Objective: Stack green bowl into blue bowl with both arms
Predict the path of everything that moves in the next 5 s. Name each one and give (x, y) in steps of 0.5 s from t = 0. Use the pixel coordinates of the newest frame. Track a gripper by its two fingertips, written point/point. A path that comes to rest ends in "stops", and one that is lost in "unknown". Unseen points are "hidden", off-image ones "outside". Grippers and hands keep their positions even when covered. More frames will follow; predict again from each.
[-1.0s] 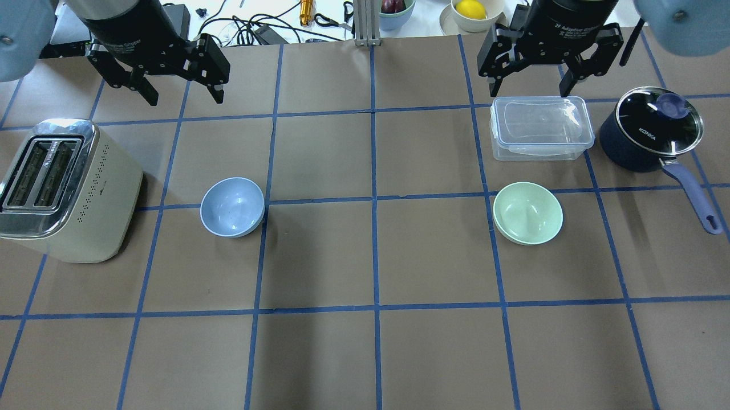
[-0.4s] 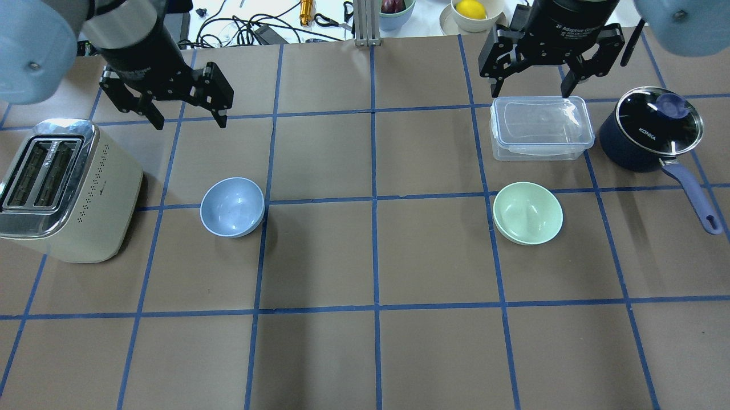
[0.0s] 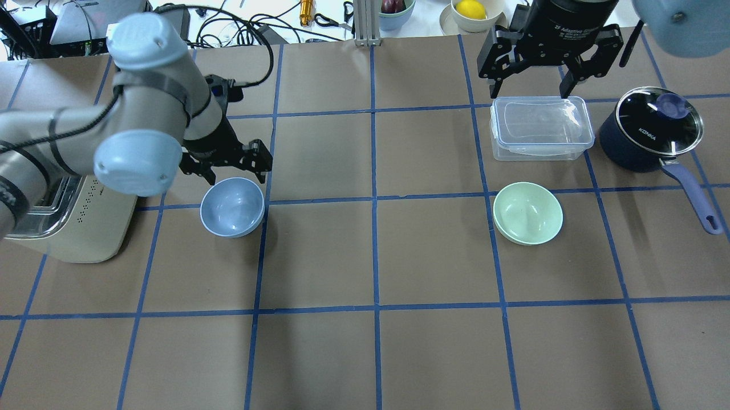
blue bowl: (233, 207) (233, 207) (233, 207) (249, 209) (315, 206) (350, 207) (366, 208) (374, 205) stops
green bowl: (527, 213) (527, 213) (527, 213) (527, 213) (527, 213) (527, 213) (527, 213) (527, 213) (526, 210) (505, 185) (442, 172)
robot's left gripper: (215, 180)/(260, 178) (235, 214)/(276, 213) (249, 222)/(277, 221) (277, 208)/(280, 207) (347, 197)/(349, 196) (381, 199)/(383, 198) (394, 200)/(396, 200) (364, 176)/(395, 169) (261, 131)/(312, 121) (157, 126)/(217, 124) (151, 107)/(210, 105)
robot's right gripper: (495, 93)/(559, 94) (494, 94)/(558, 95) (494, 94)/(558, 95) (495, 94)/(559, 95) (499, 97)/(563, 97) (565, 118)/(625, 121) (572, 186)/(621, 193) (541, 217)/(581, 226) (549, 223)/(559, 225) (534, 193)/(536, 193) (454, 179)/(456, 179)

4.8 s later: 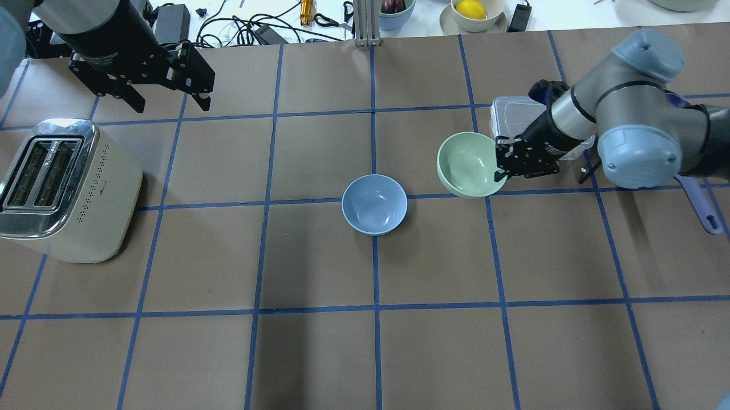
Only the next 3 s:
green bowl: (471, 164) (401, 184) (370, 196) stops
robot's right gripper: (493, 178)/(495, 178) (413, 189)/(415, 190) (400, 203)/(402, 204) (388, 191)/(411, 195) (393, 149)/(443, 155) (413, 125)/(473, 126) (474, 131)/(537, 133)

